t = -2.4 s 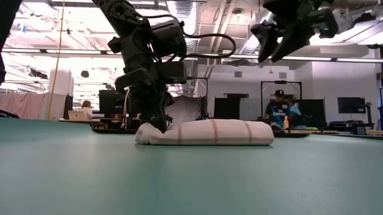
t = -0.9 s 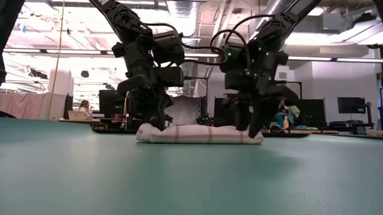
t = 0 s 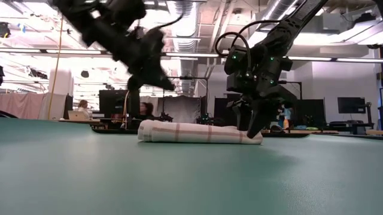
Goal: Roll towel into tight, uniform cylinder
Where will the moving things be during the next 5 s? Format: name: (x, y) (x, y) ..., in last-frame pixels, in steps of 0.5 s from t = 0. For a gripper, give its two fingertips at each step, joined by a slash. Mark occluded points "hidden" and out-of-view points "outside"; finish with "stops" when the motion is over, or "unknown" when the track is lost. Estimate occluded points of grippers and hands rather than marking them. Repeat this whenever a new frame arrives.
white towel with pink stripes: (199, 133) (199, 134) (198, 134) (198, 134) (195, 134) (193, 134) (200, 134) (221, 132) (226, 130) (225, 129) (221, 128)
robot's left gripper: (178, 88)/(178, 88) (166, 123)/(166, 123) (151, 145)/(151, 145) (151, 146)/(151, 146) (150, 146)/(150, 146) (150, 147)/(150, 147) (154, 141)/(154, 141) (153, 133)/(153, 133) (190, 85)/(190, 85) (201, 114)/(201, 114) (196, 121)/(196, 121)
robot's right gripper: (254, 147)/(242, 147) (251, 147)/(240, 146) (246, 126)/(236, 127) (260, 112)/(237, 105) (253, 146)/(232, 138) (249, 157)/(240, 151) (253, 150)/(252, 150) (270, 130)/(269, 131) (268, 124)/(267, 125) (270, 117)/(269, 118) (268, 126)/(267, 127)

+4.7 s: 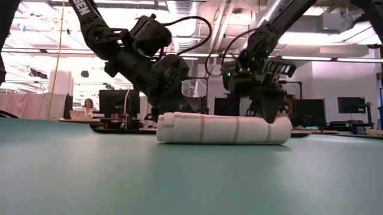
white towel with pink stripes: (224, 128) (218, 128) (207, 129) (198, 128) (201, 125) (196, 126) (194, 126) (194, 127) (195, 128) stops
robot's left gripper: (200, 116)/(200, 116) (193, 124)/(193, 124) (190, 126)/(190, 126) (187, 125)/(187, 125) (185, 91)/(185, 91) (194, 82)/(194, 82) (188, 92)/(188, 92) (187, 111)/(187, 111) (173, 126)/(173, 126) (165, 133)/(165, 133) (159, 135)/(159, 135)
robot's right gripper: (269, 122)/(268, 123) (260, 115)/(260, 117) (241, 120)/(241, 121) (231, 127)/(232, 128) (232, 129)/(233, 130) (232, 129)/(232, 130) (231, 129)/(232, 130) (231, 129)/(231, 130) (233, 130)/(233, 130) (235, 129)/(236, 131) (225, 115)/(227, 119)

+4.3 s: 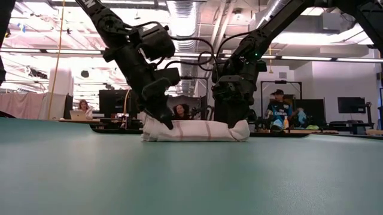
robot's left gripper: (168, 132)/(168, 132) (160, 135)/(160, 135) (159, 135)/(159, 135) (158, 136)/(158, 136) (158, 136)/(158, 136) (158, 136)/(158, 136) (170, 137)/(170, 137) (156, 138)/(156, 138) (149, 135)/(149, 135) (149, 133)/(149, 133) (156, 105)/(156, 105)
robot's right gripper: (235, 130)/(236, 131) (233, 128)/(236, 132) (215, 84)/(215, 88) (209, 114)/(210, 116) (216, 136)/(218, 138) (219, 140)/(222, 141) (230, 149)/(233, 151) (232, 151)/(235, 153) (232, 151)/(234, 152) (228, 146)/(231, 147) (219, 123)/(221, 125)

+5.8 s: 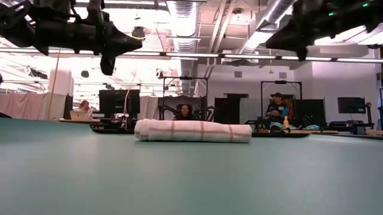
robot's left gripper: (144, 43)/(144, 43) (124, 48)/(124, 48) (123, 51)/(123, 51) (124, 46)/(124, 46) (112, 83)/(112, 83) (104, 60)/(104, 60) stops
robot's right gripper: (264, 42)/(264, 46) (291, 57)/(291, 62) (292, 66)/(292, 70) stops

